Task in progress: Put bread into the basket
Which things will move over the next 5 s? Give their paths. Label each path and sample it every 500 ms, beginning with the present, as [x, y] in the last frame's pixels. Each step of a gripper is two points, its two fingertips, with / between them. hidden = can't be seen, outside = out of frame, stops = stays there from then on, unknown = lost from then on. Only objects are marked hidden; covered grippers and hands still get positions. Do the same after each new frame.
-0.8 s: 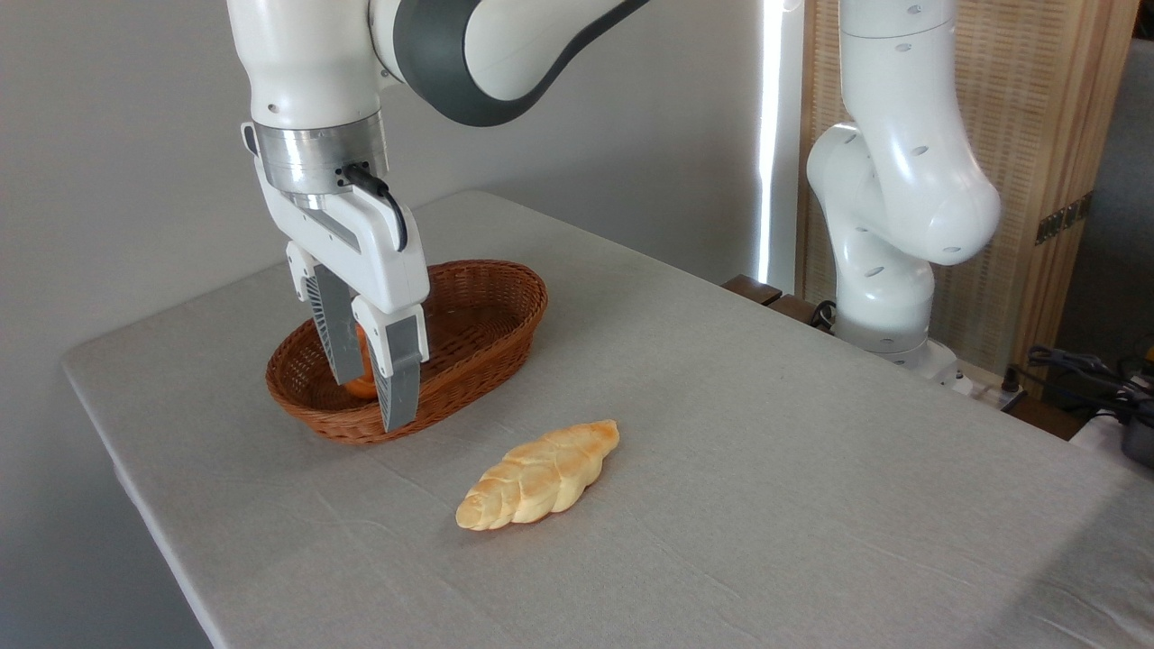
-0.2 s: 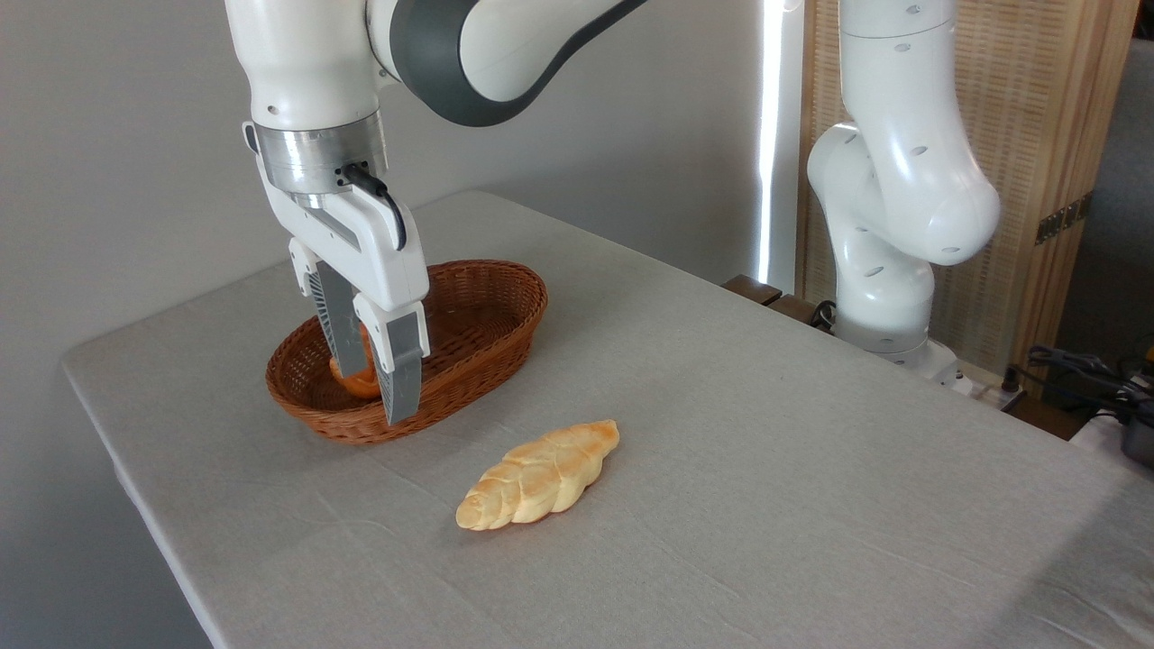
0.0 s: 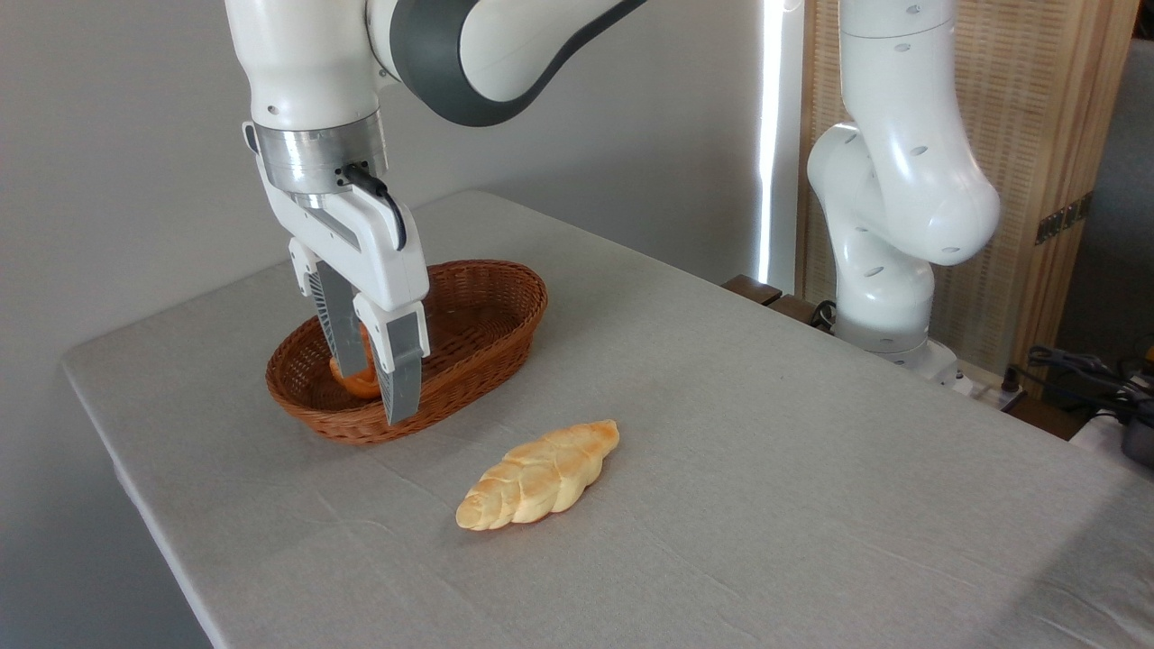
pale braided bread: [537, 474] [537, 474] [537, 474] [537, 474] [535, 470] [533, 469] [530, 469] [467, 431] [388, 312] [386, 288] [380, 359]
robot gripper: [355, 371]/[402, 420] [357, 371]/[404, 420] [357, 371]/[404, 420] [447, 407]/[494, 451] [487, 447]/[533, 492] [503, 469]/[543, 508] [507, 478]/[532, 501] [442, 427]/[467, 451] [364, 308]/[388, 332] [362, 285]/[388, 308] [362, 281]/[397, 326]

